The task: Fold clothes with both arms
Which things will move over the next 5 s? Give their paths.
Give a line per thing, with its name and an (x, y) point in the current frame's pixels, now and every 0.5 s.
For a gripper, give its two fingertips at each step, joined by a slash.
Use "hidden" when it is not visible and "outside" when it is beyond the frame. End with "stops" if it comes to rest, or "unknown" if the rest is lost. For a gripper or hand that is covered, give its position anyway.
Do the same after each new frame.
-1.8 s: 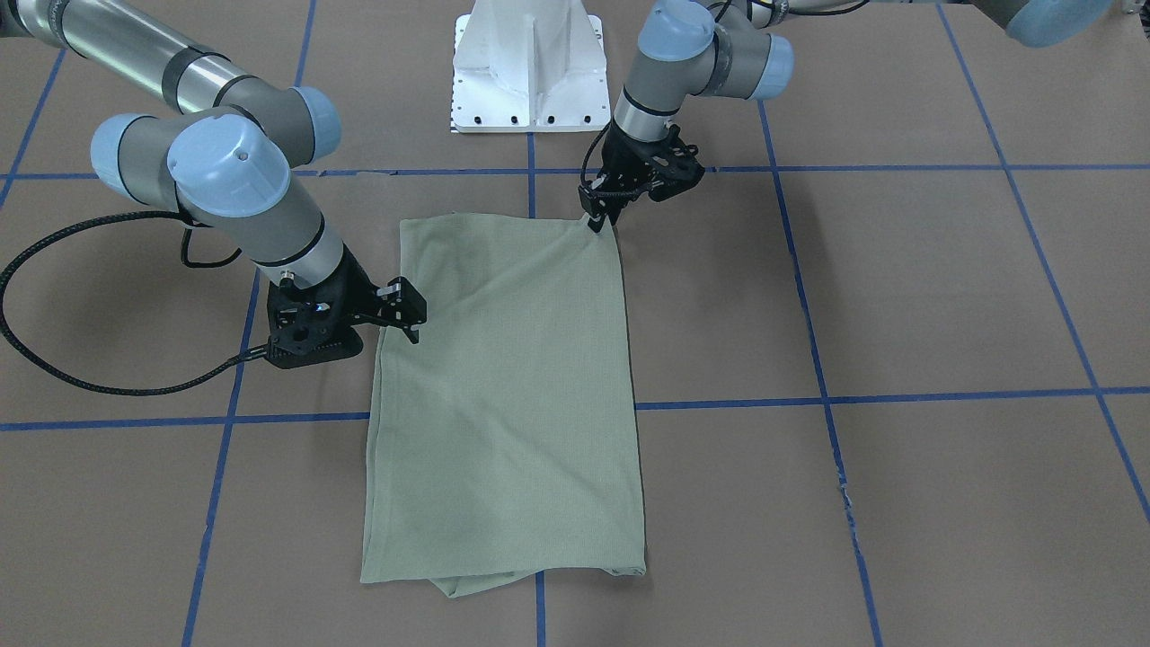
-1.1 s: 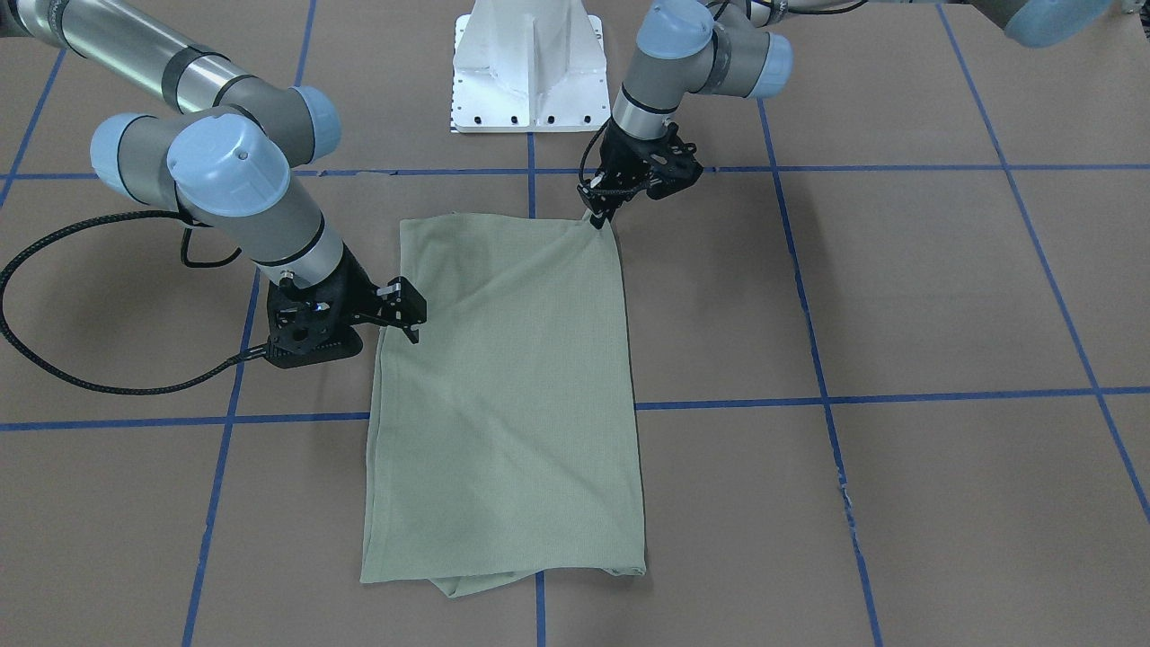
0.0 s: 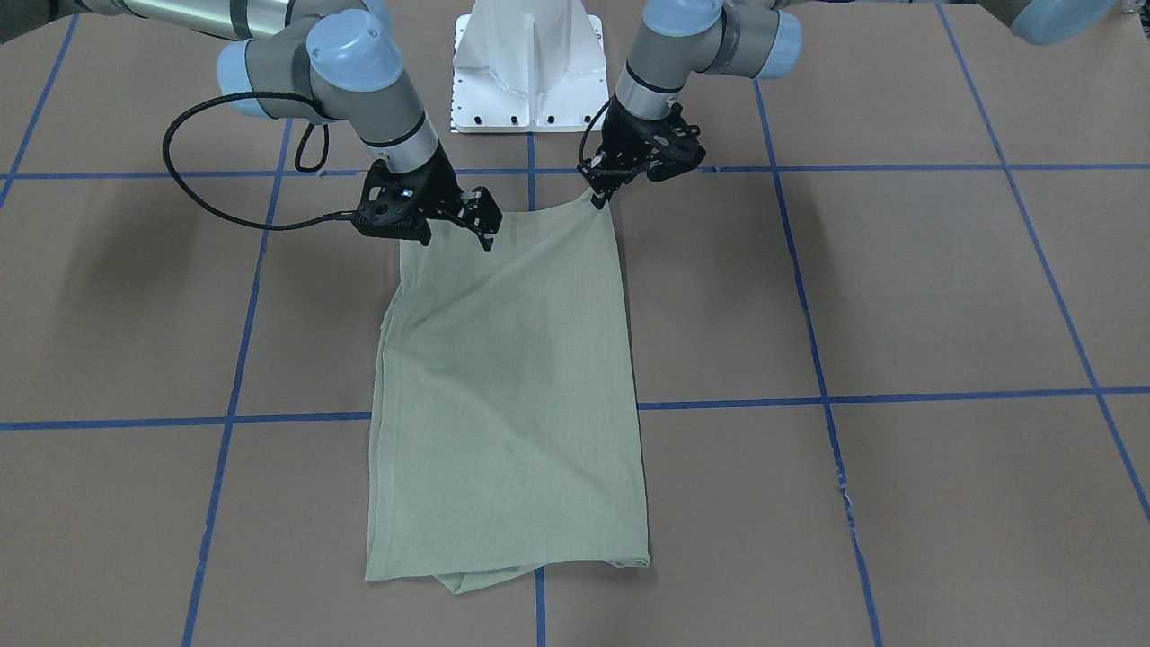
green folded shirt: (509, 399) (509, 398) (509, 398) (509, 397) (509, 396) (508, 390) (507, 385) (507, 382) (511, 332) (516, 286) (519, 326)
robot's left gripper: (597, 204)/(596, 205) (595, 203)/(593, 203) (594, 203)/(592, 203) (593, 203)/(592, 203) (593, 203)/(592, 204) (594, 204)/(593, 204) (593, 203)/(591, 203) (580, 168)/(579, 169) (571, 100)/(570, 100) (590, 110)/(589, 110) (611, 204)/(610, 205)
robot's right gripper: (480, 247)/(425, 240) (462, 243)/(412, 226) (463, 237)/(417, 216) (461, 237)/(415, 215) (456, 236)/(422, 220) (447, 227)/(434, 220) (446, 215)/(444, 214) (442, 196)/(440, 195) (433, 134)/(432, 134) (448, 152)/(446, 151) (454, 229)/(453, 228)

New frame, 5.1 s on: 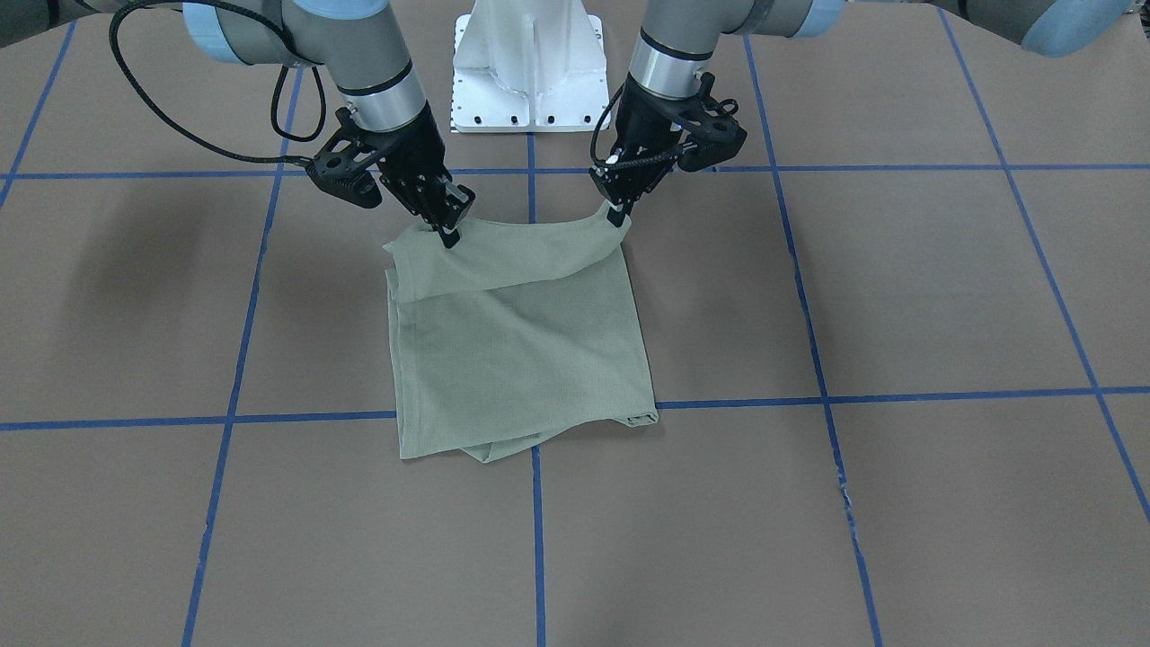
green folded shirt: (519, 334) (521, 344) (522, 355) stops
robot's left gripper: (616, 222)/(615, 223) (626, 292)/(625, 292) (637, 359)/(635, 360) (705, 430)/(671, 450) (755, 394)/(701, 414) (827, 371)/(767, 381) (846, 369)/(787, 378) (853, 369)/(794, 379) (863, 371)/(804, 381) (884, 374)/(823, 382) (1032, 357)/(958, 350)
robot's right gripper: (453, 243)/(451, 243) (455, 322)/(453, 321) (458, 370)/(456, 369) (462, 426)/(428, 407) (477, 424)/(418, 397) (523, 357)/(460, 345) (538, 336)/(475, 334) (555, 383)/(490, 383) (556, 430)/(489, 433) (546, 464)/(472, 471) (340, 469)/(253, 483)

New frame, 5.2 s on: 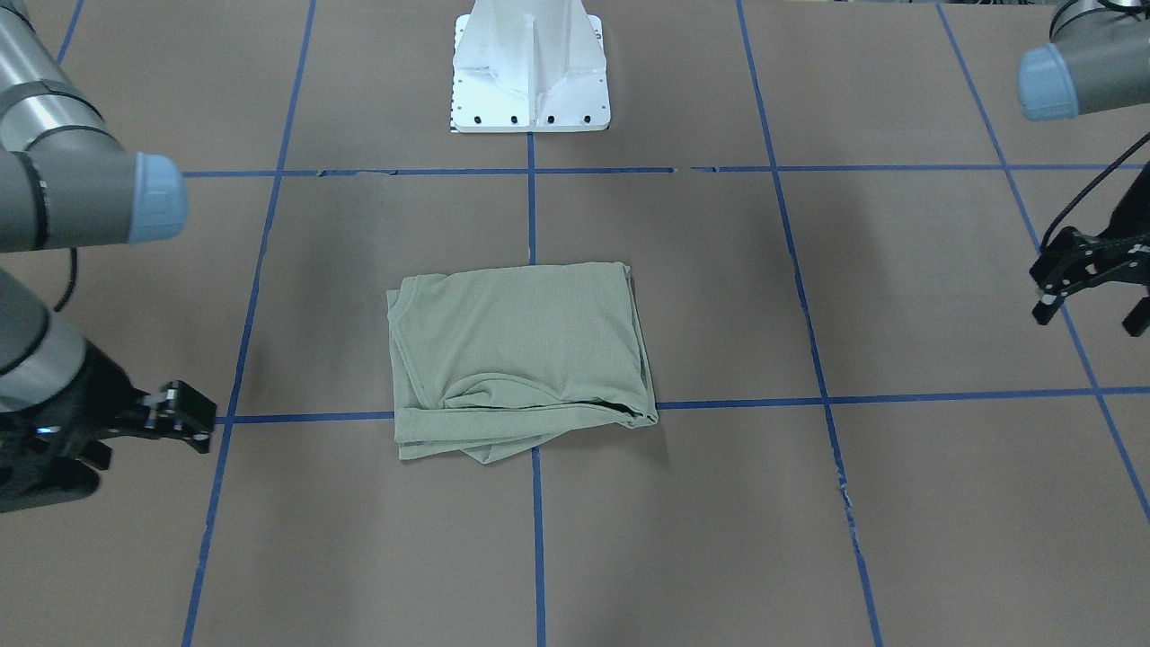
robot's left gripper: (1123, 335)/(1039, 324) outside/(1133, 274) outside outside outside outside stops
robot's right gripper: (213, 448)/(121, 463) outside outside outside outside outside outside outside outside outside outside

